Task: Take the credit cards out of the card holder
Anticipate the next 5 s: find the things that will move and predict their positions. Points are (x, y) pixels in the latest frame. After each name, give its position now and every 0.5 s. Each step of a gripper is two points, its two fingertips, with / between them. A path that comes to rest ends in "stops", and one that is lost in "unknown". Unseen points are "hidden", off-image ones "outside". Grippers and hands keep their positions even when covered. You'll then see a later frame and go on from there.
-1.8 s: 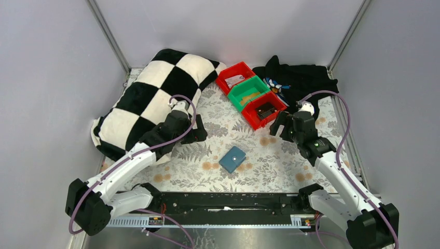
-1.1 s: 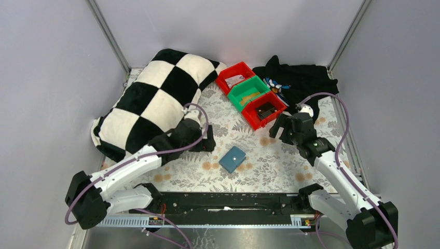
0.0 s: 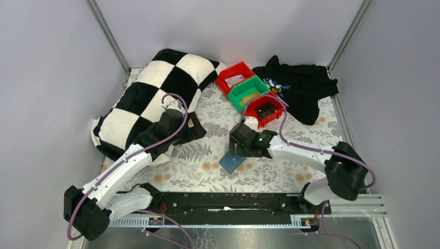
blue card holder: (232, 159) (232, 159) (246, 162) (246, 162) (247, 162) (247, 162) (245, 164) (241, 165) (241, 164) (239, 160) (234, 157)
robot's left gripper: (188, 137)/(205, 132) (189, 140)/(206, 134) (197, 145)/(215, 141) (203, 145)/(220, 142) (205, 148)/(223, 146) (207, 146)/(225, 144) (211, 147)/(229, 145) (218, 155)/(234, 154) (219, 157)/(234, 155) (211, 145)/(227, 141) (204, 141)/(221, 138)
robot's right gripper: (231, 152)/(249, 152) (230, 156)/(248, 154) (246, 159)/(259, 158) (245, 156)/(255, 155) (243, 155)/(256, 154) (247, 156)/(253, 155) (247, 158)/(247, 158) (241, 154)/(241, 154) (246, 149)/(246, 149) (244, 146)/(244, 146) (232, 139)/(232, 139)

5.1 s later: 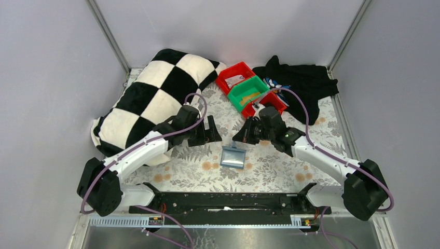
blue card holder: (233, 157) (239, 150) (248, 153) (241, 151) (241, 151) (243, 152) (247, 153) stops
robot's left gripper: (205, 143)/(221, 139) (210, 152)/(227, 149) (209, 151)/(226, 150) (209, 147)/(226, 146) (206, 144)/(223, 142) (205, 144)/(222, 141) (214, 148)/(229, 147) (230, 150)/(242, 149) (236, 149)/(250, 149) (246, 150)/(258, 149) (259, 154)/(270, 153)
robot's right gripper: (233, 138)/(233, 138) (260, 139)/(260, 139) (274, 156)/(274, 156) (274, 139)/(284, 144) (239, 140)/(248, 140) (242, 151)/(251, 151) (253, 158)/(262, 160) (256, 155)/(263, 157) (256, 155)/(263, 157) (256, 155)/(263, 157) (268, 152)/(278, 156)

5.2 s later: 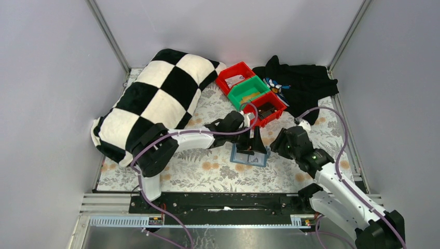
robot's left gripper: (255, 153)/(267, 152) (243, 148)/(255, 146) (236, 147)/(251, 145) (243, 148)/(256, 146) (242, 152)/(251, 149) (243, 153)/(249, 151) (244, 153)/(251, 150) stops
robot's right gripper: (270, 145)/(280, 148) (258, 148)/(264, 151) (256, 149)/(262, 151) (256, 149)/(262, 151) (254, 148)/(258, 150) stops

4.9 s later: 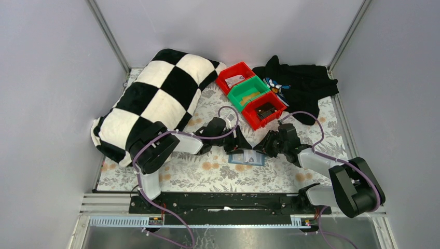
silver credit card: (250, 154) (250, 154) (251, 154) (250, 154) (248, 153) (245, 153) (234, 146) (228, 112) (226, 83) stops
robot's left gripper: (244, 152)/(252, 148) (244, 152)/(253, 148) (247, 158)/(257, 155) (247, 159)/(254, 156) (247, 158)/(247, 158) (243, 156)/(243, 156) (232, 150)/(232, 150) (225, 118)/(225, 118) (219, 82)/(219, 82) (222, 79)/(222, 79) (224, 84)/(224, 84)
robot's right gripper: (254, 148)/(257, 150) (254, 148)/(257, 150) (255, 149)/(258, 151) (255, 149)/(258, 151) (255, 149)/(258, 151) (255, 149)/(258, 151) (256, 150)/(259, 152) (263, 147)/(268, 150) (263, 142)/(269, 145) stops

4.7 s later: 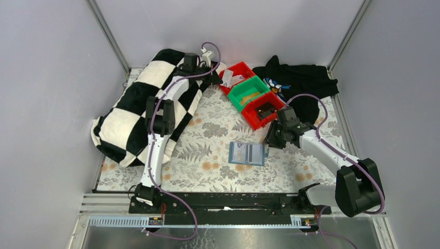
silver credit card: (227, 78) (228, 83) (230, 83) (230, 81) (232, 84) (233, 86) (233, 86) hidden (232, 86) stops
robot's left gripper: (223, 81)/(223, 81) (226, 89)/(226, 89) (228, 92)/(228, 92) (228, 81)/(228, 81) (227, 88)/(227, 88) (226, 87)/(230, 88) (224, 85)/(228, 87) (234, 114)/(240, 116) (234, 145)/(241, 145) (235, 147)/(241, 147) (234, 150)/(240, 150)
robot's right gripper: (263, 142)/(269, 144) (263, 141)/(269, 143) (263, 141)/(268, 144) (263, 141)/(268, 144) (263, 141)/(268, 144) (263, 142)/(268, 144) (264, 139)/(269, 142) (263, 146)/(268, 148) (259, 151)/(264, 153) (252, 153)/(257, 155) (247, 151)/(251, 153)

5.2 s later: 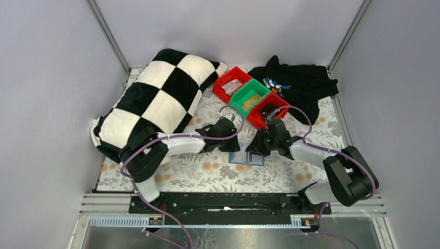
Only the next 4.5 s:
blue card holder: (247, 154) (250, 155) (251, 155) (252, 155) (253, 156) (254, 156) (254, 156) (254, 156) (256, 157) (258, 157)
robot's left gripper: (235, 149)/(240, 149) (238, 149)/(239, 149) (239, 149)/(239, 149) (240, 148)/(240, 148) (240, 149)/(240, 149) (239, 150)/(239, 150) (239, 154)/(240, 154) (240, 155)/(244, 156) (243, 153)/(243, 153) (245, 153)/(245, 153)
robot's right gripper: (245, 149)/(250, 151) (246, 150)/(250, 152) (247, 152)/(250, 153) (250, 152)/(250, 152) (252, 153)/(252, 153) (254, 153)/(254, 153) (253, 154)/(253, 154) (253, 154)/(253, 154) (254, 155)/(254, 155) (255, 152)/(258, 154)

